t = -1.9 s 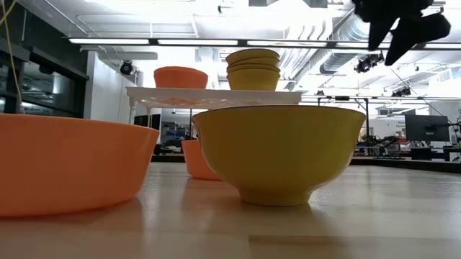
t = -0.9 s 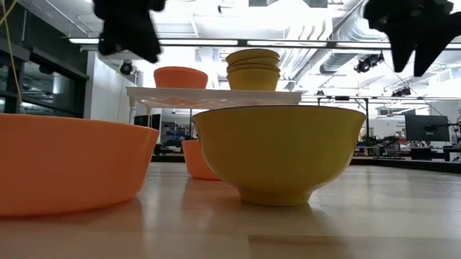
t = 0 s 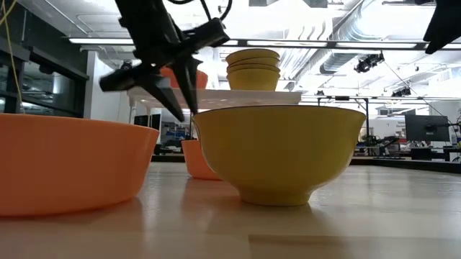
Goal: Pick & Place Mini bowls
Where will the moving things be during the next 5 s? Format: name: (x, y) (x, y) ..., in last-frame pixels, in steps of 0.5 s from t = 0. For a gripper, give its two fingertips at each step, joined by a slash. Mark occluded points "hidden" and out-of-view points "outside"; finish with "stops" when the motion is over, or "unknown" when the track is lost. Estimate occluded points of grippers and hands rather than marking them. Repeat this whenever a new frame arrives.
small orange bowl: (228, 160) (228, 160) hidden hidden (243, 160) (243, 160) (247, 159) (250, 150) (248, 127) (246, 105) (227, 48)
robot's left gripper: (182, 120)/(193, 115) (172, 134)/(185, 130) (174, 137)/(198, 130) (188, 154)/(211, 147) (184, 157)/(208, 150) (189, 156)/(213, 148) (198, 153)/(215, 147) (207, 150)/(207, 150) (210, 148)/(210, 148) (214, 111)/(215, 111) (206, 51)/(206, 51)

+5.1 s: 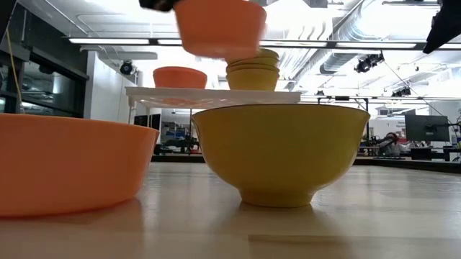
small orange bowl: (220, 27) (201, 2) (192, 23) (190, 40) (188, 51) (186, 58) (183, 65) stops
robot's left gripper: (194, 35)/(194, 35) outside (173, 29)/(173, 29) (174, 40)/(174, 40) (167, 55)/(167, 55) (165, 58)/(165, 58) (164, 58)/(166, 58) (161, 59)/(170, 57) (160, 59)/(171, 56) (162, 62)/(170, 59) (166, 61)/(166, 61)

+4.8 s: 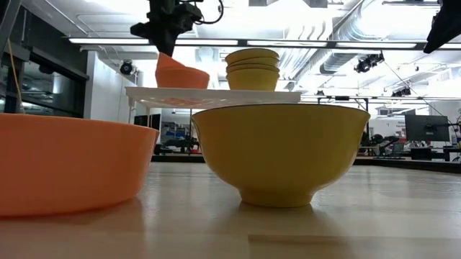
robot's left gripper: (165, 61)/(167, 60) (166, 61)/(166, 61) (169, 65)/(173, 64) (161, 53)/(170, 50) (171, 13)/(178, 8) outside outside outside outside outside outside
robot's right gripper: (431, 43)/(428, 52) (431, 43)/(428, 52) (431, 43)/(427, 52) (432, 42)/(429, 52) (435, 41)/(433, 52) (433, 39)/(432, 51) (432, 40)/(431, 51) (423, 37)/(425, 50) (401, 44)/(411, 59) (360, 84)/(378, 101) (339, 93)/(356, 117)

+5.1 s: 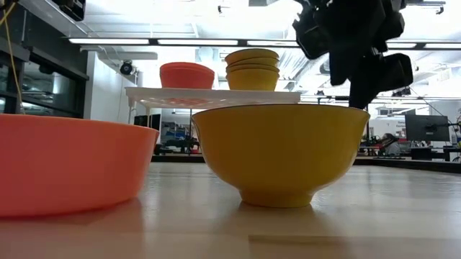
yellow bowl: (281, 154) (281, 154) (281, 154) (281, 154) (284, 153) (286, 141) (285, 84) (285, 27) (264, 21) (251, 43) (251, 57)
robot's right gripper: (338, 86)/(353, 111) (323, 75)/(345, 102) (308, 63)/(334, 93) (318, 105)/(344, 135) (305, 138)/(333, 162) (336, 152)/(343, 156) (346, 52)/(346, 52) outside (287, 30)/(287, 30) (272, 47)/(272, 47) (271, 57)/(272, 57)

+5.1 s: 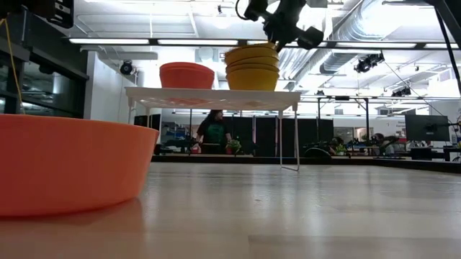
robot's left gripper: outside outside (75, 56)/(54, 42) (20, 110)/outside outside outside outside outside outside outside outside
robot's right gripper: (270, 56)/(272, 57) (269, 51)/(279, 57) (302, 15)/(313, 24) outside/(335, 2) (324, 6)/(323, 17) (351, 35)/(345, 51) (376, 33)/(364, 52) (373, 28)/(359, 48) (380, 54)/(367, 73) (378, 47)/(365, 66) (377, 47)/(365, 66)

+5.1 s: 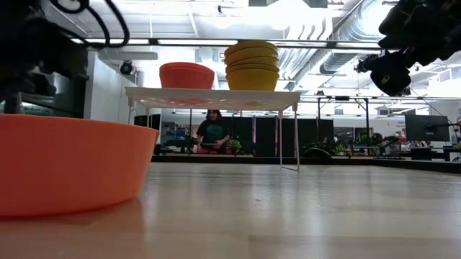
small orange bowl: hidden (5, 56) (43, 17) (115, 29) (156, 38) (177, 48) (185, 56) (184, 63) (184, 70) stops
robot's left gripper: outside outside (27, 13)/(27, 13) (100, 31)/(100, 31) (137, 39)/(137, 39) (162, 52)/(162, 52) (169, 56)/(169, 56) (167, 66)/(167, 66) (166, 69)/(169, 67) (168, 59)/(173, 54) (177, 48)/(180, 44)
robot's right gripper: (377, 47)/(365, 66) (375, 49)/(364, 68) (372, 51)/(361, 70) (372, 51)/(361, 70) (372, 51)/(362, 70) (376, 58)/(366, 76) (376, 58)/(366, 76) (376, 58)/(366, 77) (378, 63)/(369, 82) (378, 63)/(369, 81) (377, 47)/(367, 65)

